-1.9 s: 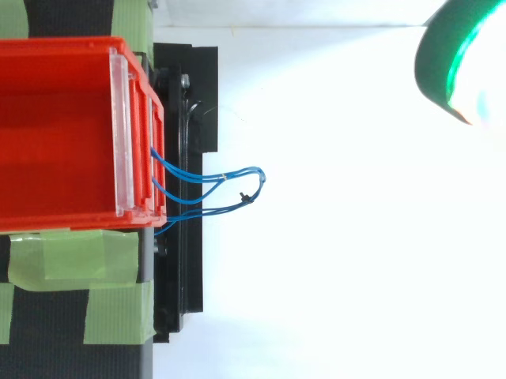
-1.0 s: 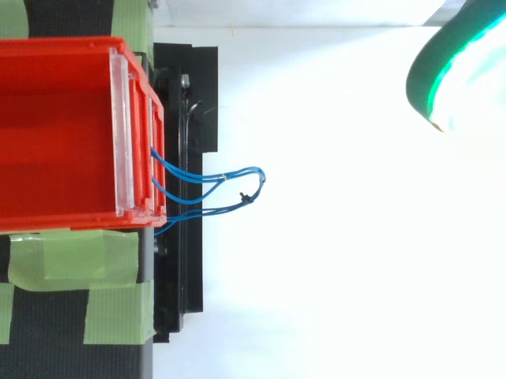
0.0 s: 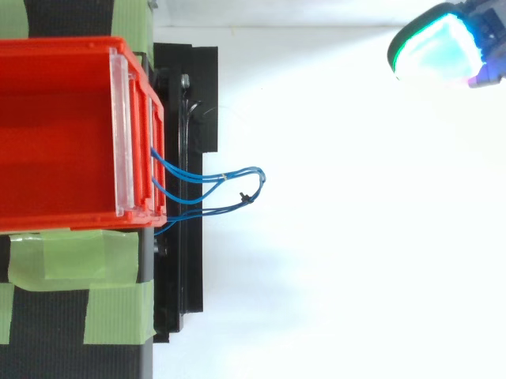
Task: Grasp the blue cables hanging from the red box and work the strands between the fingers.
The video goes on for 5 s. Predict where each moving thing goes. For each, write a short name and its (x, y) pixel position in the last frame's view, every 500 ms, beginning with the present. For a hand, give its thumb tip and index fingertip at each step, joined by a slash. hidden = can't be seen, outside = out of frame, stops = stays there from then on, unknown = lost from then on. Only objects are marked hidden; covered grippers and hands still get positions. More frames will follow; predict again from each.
robot hand: (504, 304)/(406, 75) (504, 270)/(372, 73) (497, 270)/(318, 98) (477, 269)/(298, 107) (469, 256)/(301, 94) (447, 253)/(293, 90) (401, 260)/(267, 108) (348, 265)/(236, 133) (318, 272)/(218, 145) (305, 270)/(203, 139) (300, 271)/(198, 144)

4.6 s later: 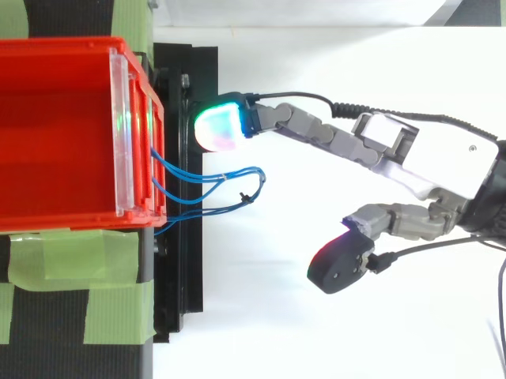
blue cable bundle: (209, 193) (209, 193) (209, 193) (207, 195) (205, 201) (202, 215) (204, 214) (205, 213) (203, 218) (202, 222) (202, 223)
robot hand: (303, 269)/(200, 137) (300, 271)/(198, 146) (297, 278)/(195, 159) (300, 292)/(187, 174) (307, 310)/(177, 190) (317, 323)/(168, 205) (314, 310)/(176, 204) (313, 305)/(180, 204) (316, 313)/(177, 210) (319, 320)/(174, 215) (319, 321)/(173, 216)

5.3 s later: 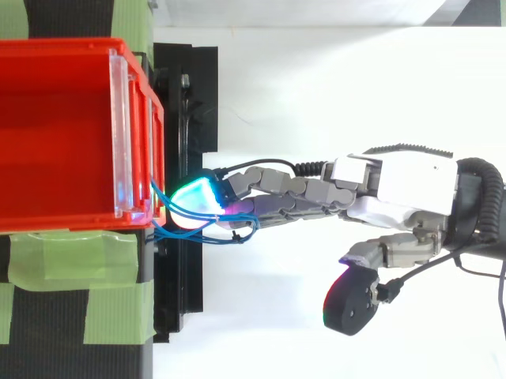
blue cable bundle: (202, 223) (202, 225) (202, 227) (202, 229) (202, 230) (205, 236) (209, 242) (219, 248) (229, 255) (241, 258) (242, 260)
robot's hand: (265, 270) (266, 274) (267, 275) (268, 277) (269, 278) (275, 285) (281, 291) (285, 294) stops

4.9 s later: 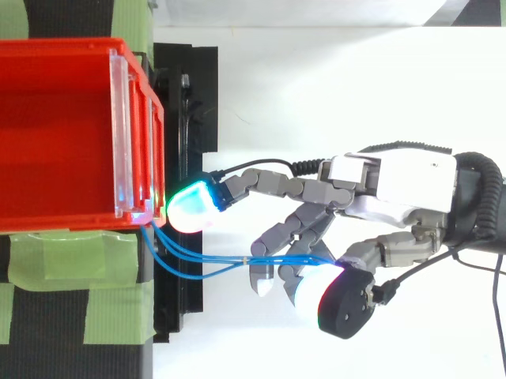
blue cable bundle: (243, 260) (240, 262) (238, 263) (240, 262) (245, 258) (248, 257) (253, 254) (250, 238) (250, 233) stops
robot hand: (314, 323)/(172, 222) (312, 322)/(172, 223) (311, 323)/(172, 224) (312, 324)/(172, 227) (313, 324)/(172, 227) (314, 324)/(172, 227) (315, 325)/(172, 228) (315, 327)/(172, 228) (315, 327)/(172, 228) (315, 327)/(174, 234) (315, 327)/(180, 249)

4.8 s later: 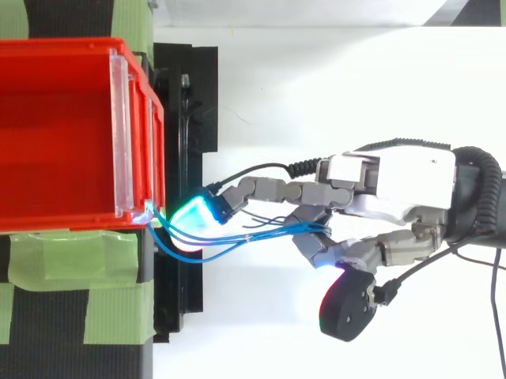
blue cable bundle: (249, 234) (252, 231) (252, 230) (252, 229) (251, 227) (255, 223) (256, 220) (258, 218) (258, 218) (258, 219) (259, 223)
robot hand: (315, 327)/(176, 242) (315, 326)/(184, 256) (313, 326)/(187, 260) (309, 327)/(190, 262) (306, 327)/(192, 265) (302, 321)/(201, 262) (301, 318)/(206, 261) (300, 316)/(211, 260) (300, 316)/(210, 257) (301, 322)/(211, 258) (301, 323)/(214, 259)

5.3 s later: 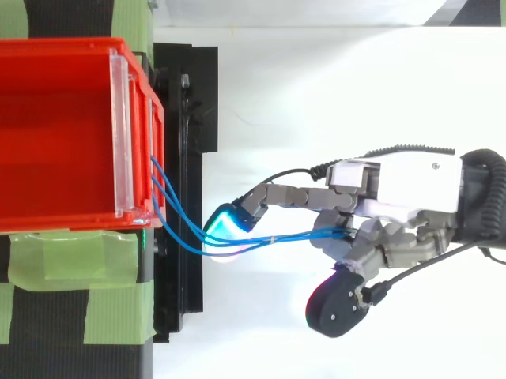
blue cable bundle: (261, 227) (270, 216) (280, 208) (282, 196) (280, 181) (280, 187) (281, 194) (281, 198) (280, 202) stops
robot hand: (301, 319)/(217, 258) (323, 304)/(227, 246) (342, 298)/(238, 243) (343, 273)/(237, 228) (335, 236)/(235, 206) (325, 233)/(242, 225) (316, 242)/(254, 238) (305, 245)/(263, 243) (297, 245)/(273, 250) (296, 246)/(275, 251) (294, 247)/(277, 252)

